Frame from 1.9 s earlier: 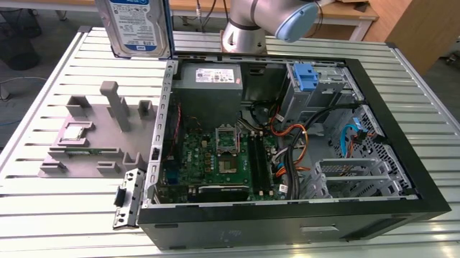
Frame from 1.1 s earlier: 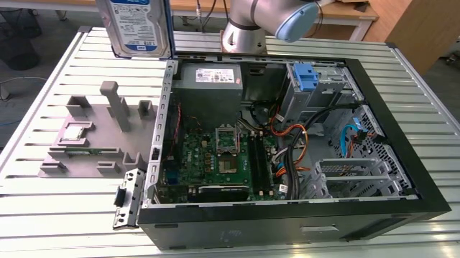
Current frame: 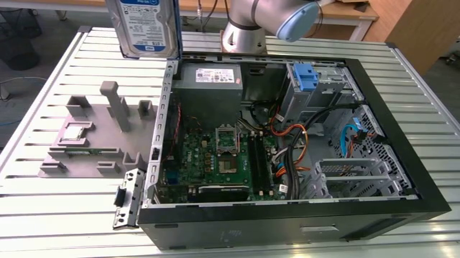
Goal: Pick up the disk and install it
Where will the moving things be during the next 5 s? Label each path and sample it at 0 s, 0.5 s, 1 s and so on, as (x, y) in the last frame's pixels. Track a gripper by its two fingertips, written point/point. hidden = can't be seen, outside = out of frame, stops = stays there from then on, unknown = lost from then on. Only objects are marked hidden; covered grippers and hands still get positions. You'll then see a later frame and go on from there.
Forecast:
hard disk in blue caddy: (144, 20) (147, 20) (150, 20) (153, 20) (155, 20) (156, 20) (156, 20) (157, 20) (158, 20) stops

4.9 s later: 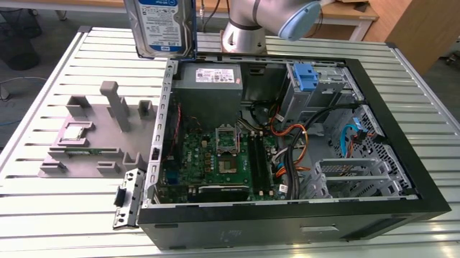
hard disk in blue caddy: (161, 20) (162, 20) (163, 20) (164, 20) (165, 20) (166, 20) (166, 20) (170, 20) (175, 20) (181, 21) (185, 21)

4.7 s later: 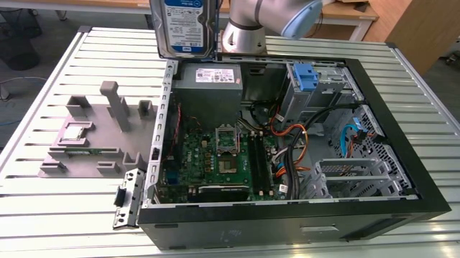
hard disk in blue caddy: (184, 21) (186, 21) (189, 21) (191, 21) (194, 21) (196, 21) (197, 21) (199, 21) (201, 21) (204, 21) (207, 21)

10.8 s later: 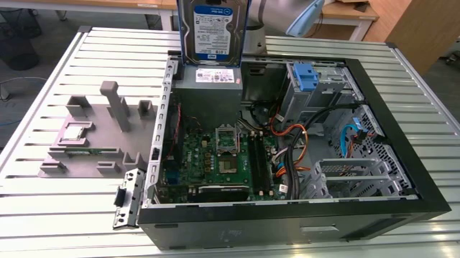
hard disk in blue caddy: (213, 27) (213, 28) (213, 28) (213, 29) (213, 29) (213, 31) (213, 32) (213, 34) (213, 36) (214, 38) (219, 40)
robot gripper: (213, 4)/(213, 1) (213, 4)/(213, 1) (213, 5)/(213, 1) (213, 5)/(213, 1) (213, 6)/(213, 1) (213, 7)/(213, 3) (213, 9)/(213, 4) (213, 11)/(213, 5) (214, 13)/(214, 7) (215, 16)/(215, 10) (221, 18)/(221, 12)

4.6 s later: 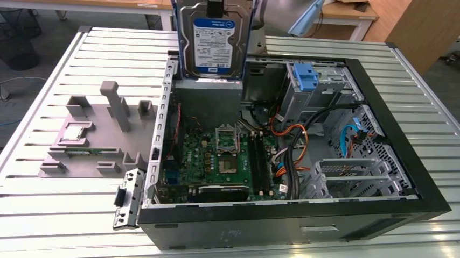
hard disk in blue caddy: (214, 39) (220, 40) (227, 41) (233, 41) (238, 42) (244, 42) stops
robot gripper: (215, 16)/(215, 11) (222, 18)/(222, 12) (229, 19)/(229, 13) (236, 20)/(236, 14) (243, 20)/(242, 14) (249, 21)/(249, 15) stops

